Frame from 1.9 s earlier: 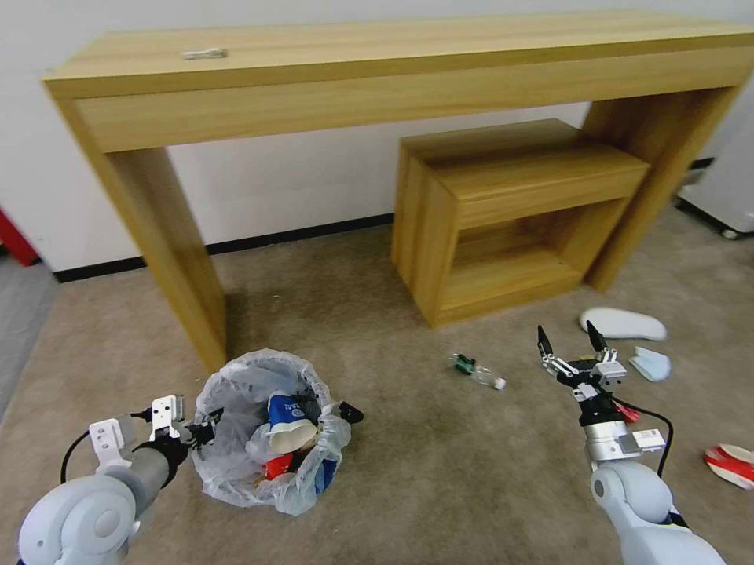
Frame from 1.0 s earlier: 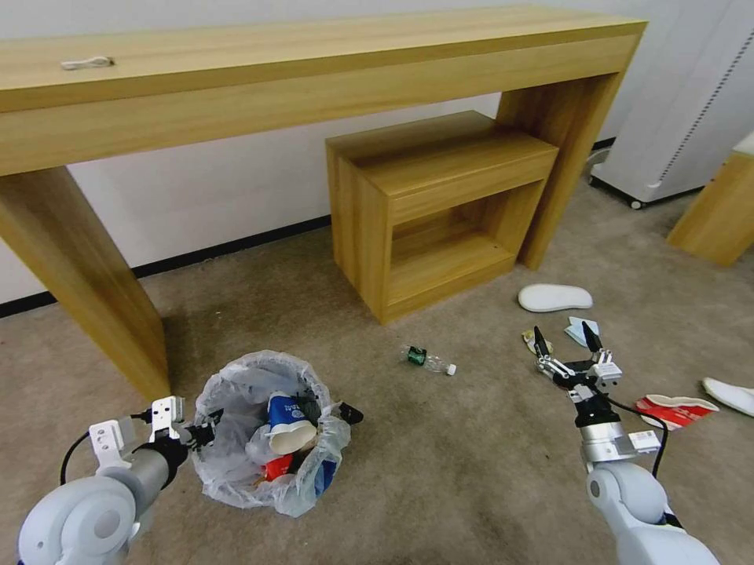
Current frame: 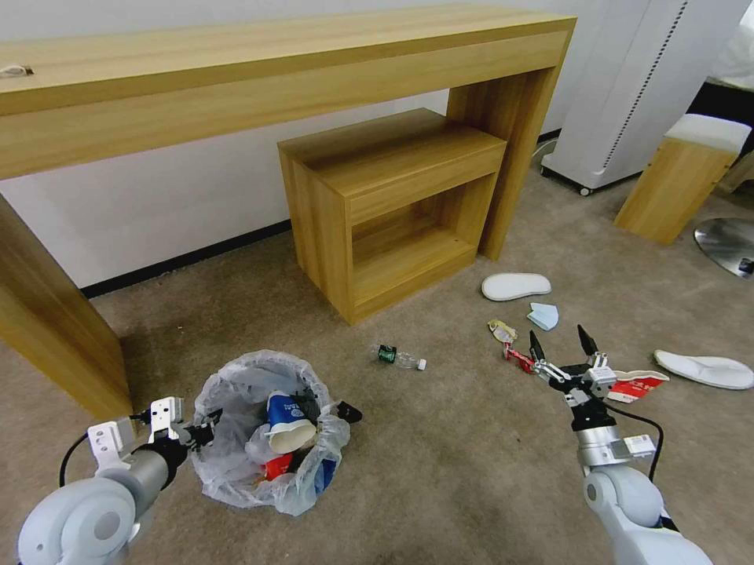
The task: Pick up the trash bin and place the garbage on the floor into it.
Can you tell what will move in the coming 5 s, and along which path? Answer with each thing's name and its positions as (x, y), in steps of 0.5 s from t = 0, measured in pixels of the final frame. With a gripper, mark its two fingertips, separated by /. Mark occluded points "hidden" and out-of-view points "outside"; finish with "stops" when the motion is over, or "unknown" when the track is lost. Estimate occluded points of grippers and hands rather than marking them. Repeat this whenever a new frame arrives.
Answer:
clear plastic bottle with green label: (398, 357) (398, 358) (396, 367) (397, 384) (399, 399) (401, 410) (401, 420) (402, 426) (403, 427) stops
robot's right gripper: (579, 328)/(531, 334) (570, 329)/(522, 337) (570, 331)/(522, 339) (567, 330)/(519, 339) (564, 331)/(516, 340) (561, 332)/(513, 341) (559, 332)/(512, 342) (556, 333)/(509, 344) (554, 332)/(508, 344) (553, 331)/(507, 344) (531, 351)/(493, 378)

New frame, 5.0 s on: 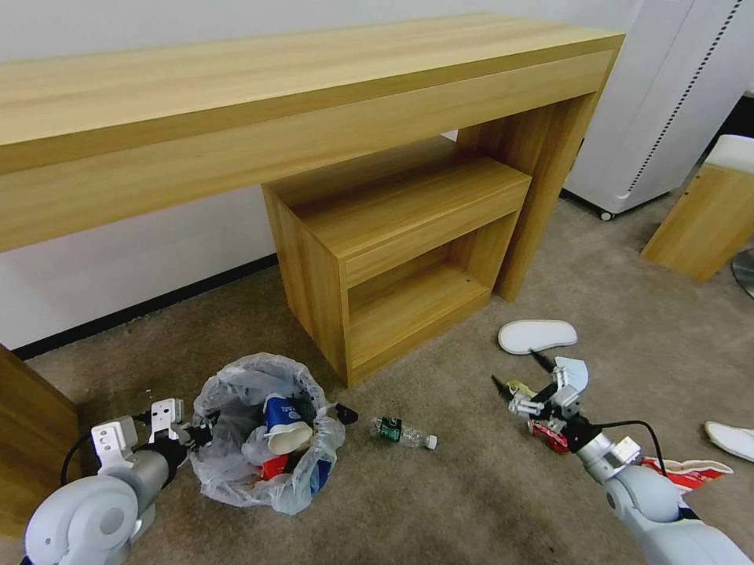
robot's right gripper: (531, 351)/(493, 378) (492, 393)/(473, 435) (475, 413)/(464, 456) (462, 413)/(448, 449) (473, 412)/(455, 447) (455, 420)/(439, 453) (449, 425)/(434, 458) (446, 434)/(431, 465) (449, 425)/(434, 455) (440, 421)/(426, 450) (430, 428)/(416, 456)

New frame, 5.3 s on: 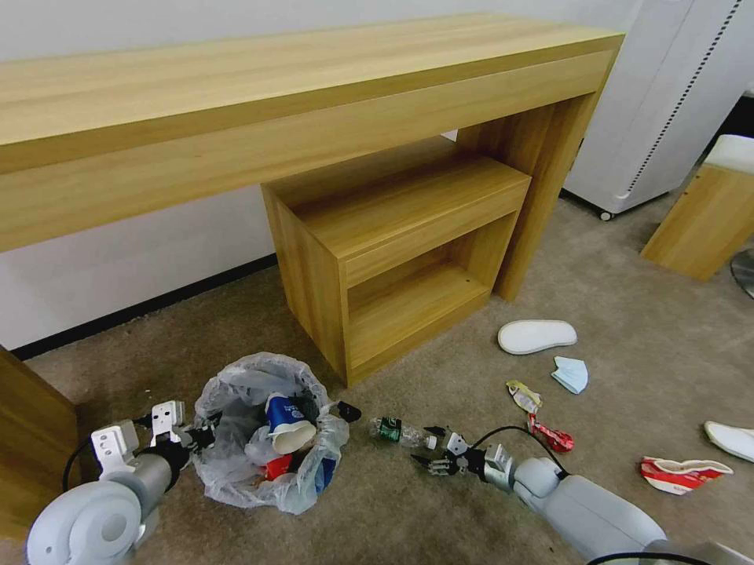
clear plastic bottle with green label: (403, 433) (404, 432) (406, 428) (404, 427) (401, 426) (408, 417) (415, 412) stops
robot's right gripper: (426, 430)/(413, 457) (423, 433)/(415, 450) (430, 434)/(424, 446) (428, 438)/(425, 444) (425, 440)/(422, 446) (432, 435)/(421, 460) (436, 431)/(420, 466) (437, 418)/(418, 451) (443, 419)/(419, 444) (435, 427)/(406, 446) (435, 427)/(406, 445)

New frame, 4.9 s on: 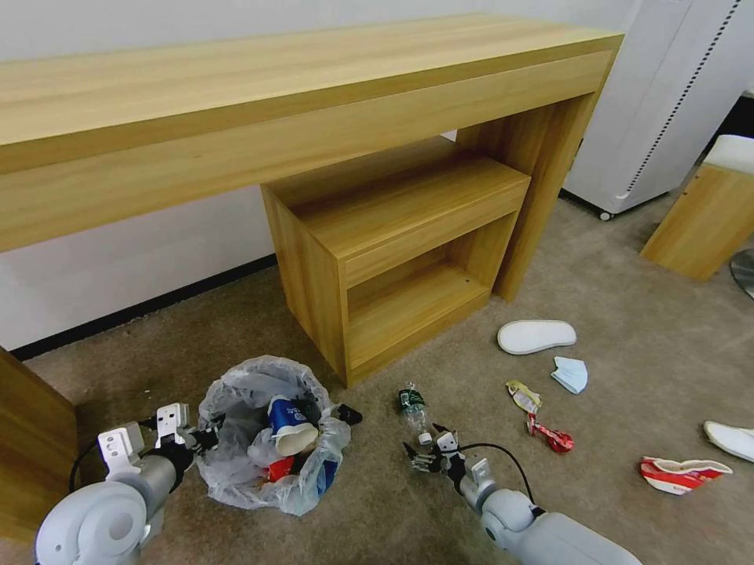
trash bin with plastic liner: (275, 434) (272, 434) (272, 434) (272, 434) (272, 436) (273, 440) (272, 442) (269, 443) (266, 445) (268, 448) (272, 448)
clear plastic bottle with green label: (415, 412) (415, 412) (415, 412) (414, 411) (415, 410) (429, 404) (439, 383) (443, 353) (439, 324) (388, 318) (326, 330)
robot's right gripper: (434, 427)/(404, 445) (440, 428)/(412, 446) (434, 426)/(408, 443) (431, 428)/(413, 439) (430, 428)/(421, 433) (447, 423)/(438, 429) (463, 405)/(454, 412) (467, 375)/(458, 383) (467, 343)/(458, 353) (426, 325)/(418, 339) (349, 349)/(343, 364)

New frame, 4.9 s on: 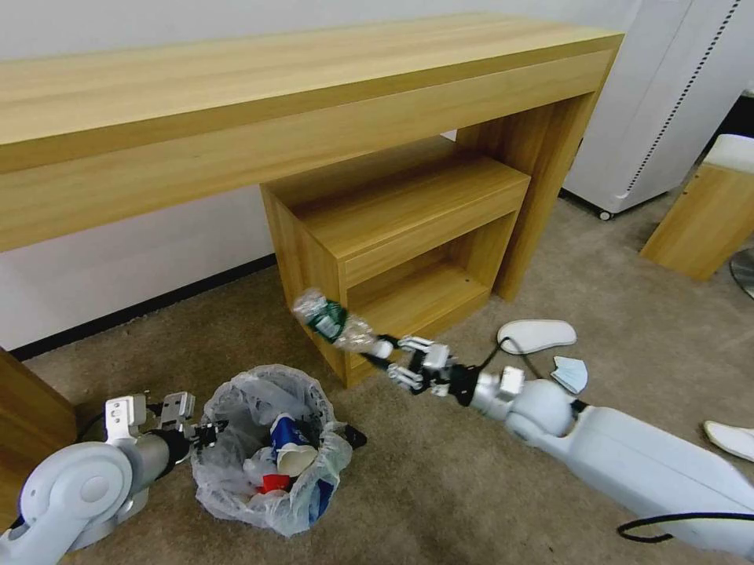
clear plastic bottle with green label: (338, 324) (290, 357) (263, 388) (251, 406) (252, 419) (272, 430) (286, 432) (287, 431) stops
robot's right gripper: (368, 340)/(362, 355) (322, 376)/(316, 391) (295, 405)/(289, 421) (288, 420)/(282, 436) (287, 429)/(281, 445) (296, 420)/(281, 465) (304, 398)/(282, 452) (367, 305)/(334, 338) (482, 294)/(443, 309) (558, 319)/(514, 328) (569, 328)/(524, 336)

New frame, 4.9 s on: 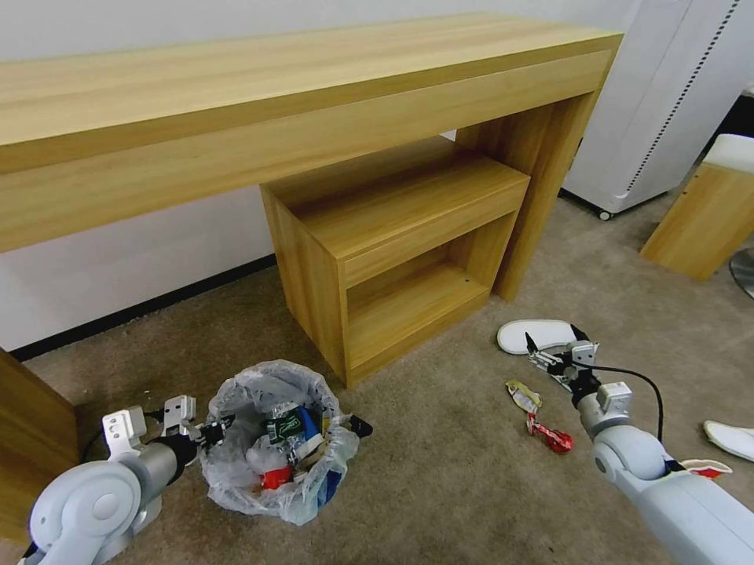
robot's right gripper: (571, 328)/(526, 335) (566, 330)/(521, 338) (561, 330)/(517, 338) (559, 331)/(515, 341) (558, 332)/(514, 342) (557, 332)/(513, 342) (556, 332)/(513, 342) (551, 328)/(509, 340) stops

